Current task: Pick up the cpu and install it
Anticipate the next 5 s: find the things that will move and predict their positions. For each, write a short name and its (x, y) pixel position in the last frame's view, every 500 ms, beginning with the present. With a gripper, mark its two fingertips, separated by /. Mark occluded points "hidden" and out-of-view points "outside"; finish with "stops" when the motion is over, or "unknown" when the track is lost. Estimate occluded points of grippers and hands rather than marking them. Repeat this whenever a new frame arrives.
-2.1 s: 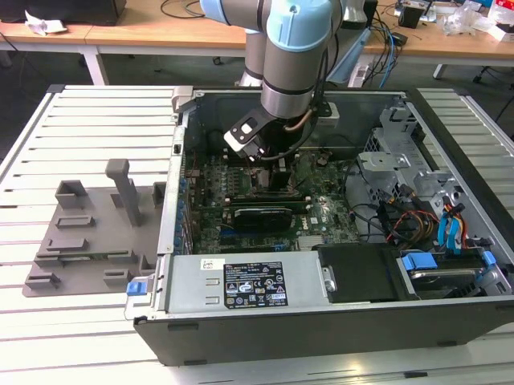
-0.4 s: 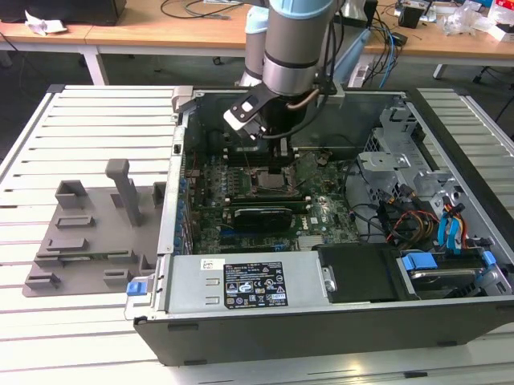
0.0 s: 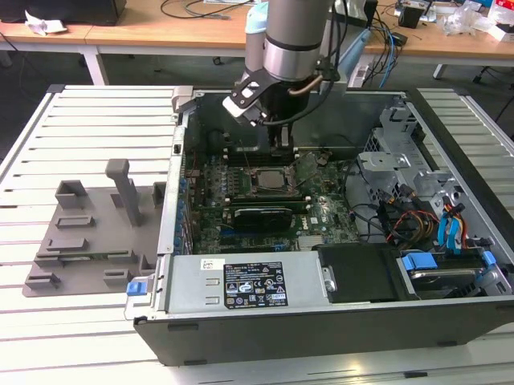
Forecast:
gripper: (274, 163)/(274, 163) (275, 155)/(275, 155) (276, 150)/(276, 150) (276, 150)/(276, 150) (293, 150)/(293, 150) (316, 150)/(316, 150) (323, 155)/(323, 155) (323, 161)/(323, 161) (322, 163)/(322, 163) (322, 163)/(322, 163) (317, 163)/(317, 163)

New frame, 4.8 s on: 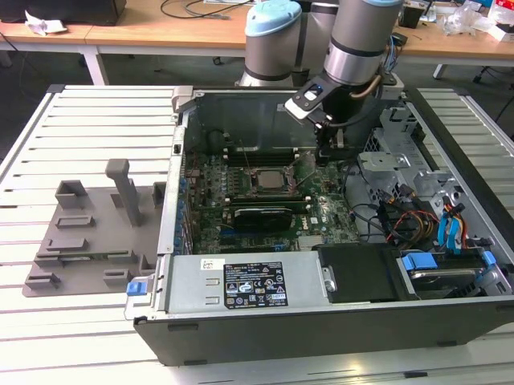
metal CPU socket retention plate: (303, 169) (298, 168) (294, 167) (289, 167) (284, 168) (280, 170) (277, 172) (274, 174) (273, 175) stops
gripper: (319, 163)/(319, 163) (313, 163)/(313, 163) (306, 164)/(306, 163) (298, 164)/(298, 164) (291, 164)/(291, 164) (287, 164)/(287, 164) (280, 165)/(280, 165) (273, 169)/(273, 169) (267, 175)/(267, 175) (261, 179)/(261, 179) (261, 180)/(261, 179)

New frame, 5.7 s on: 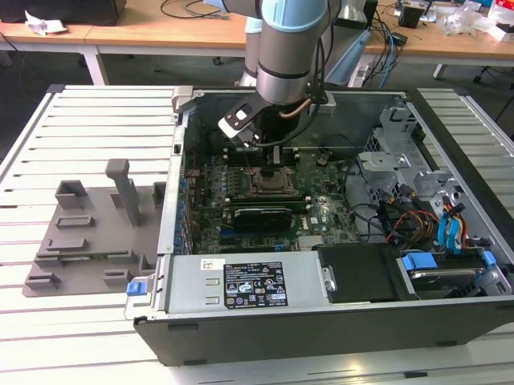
gripper: (267, 176)/(267, 176) (268, 171)/(268, 171) (269, 162)/(269, 162) (270, 157)/(270, 156) stops

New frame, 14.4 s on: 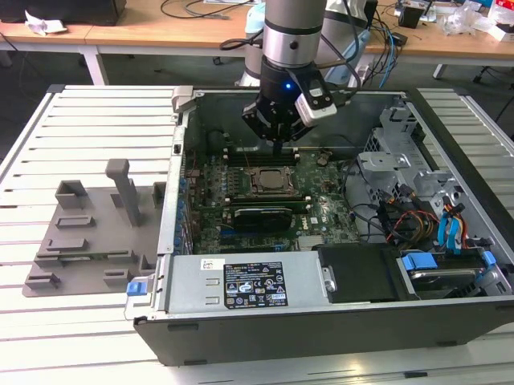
gripper: (276, 157)/(276, 157) (277, 157)/(276, 157) (276, 156)/(276, 156) (276, 156)/(276, 156) (276, 156)/(276, 156) (273, 156)/(272, 156) (268, 156)/(267, 156) (266, 156)/(265, 156) (264, 156)/(264, 156) (260, 156)/(260, 156) (255, 156)/(255, 156)

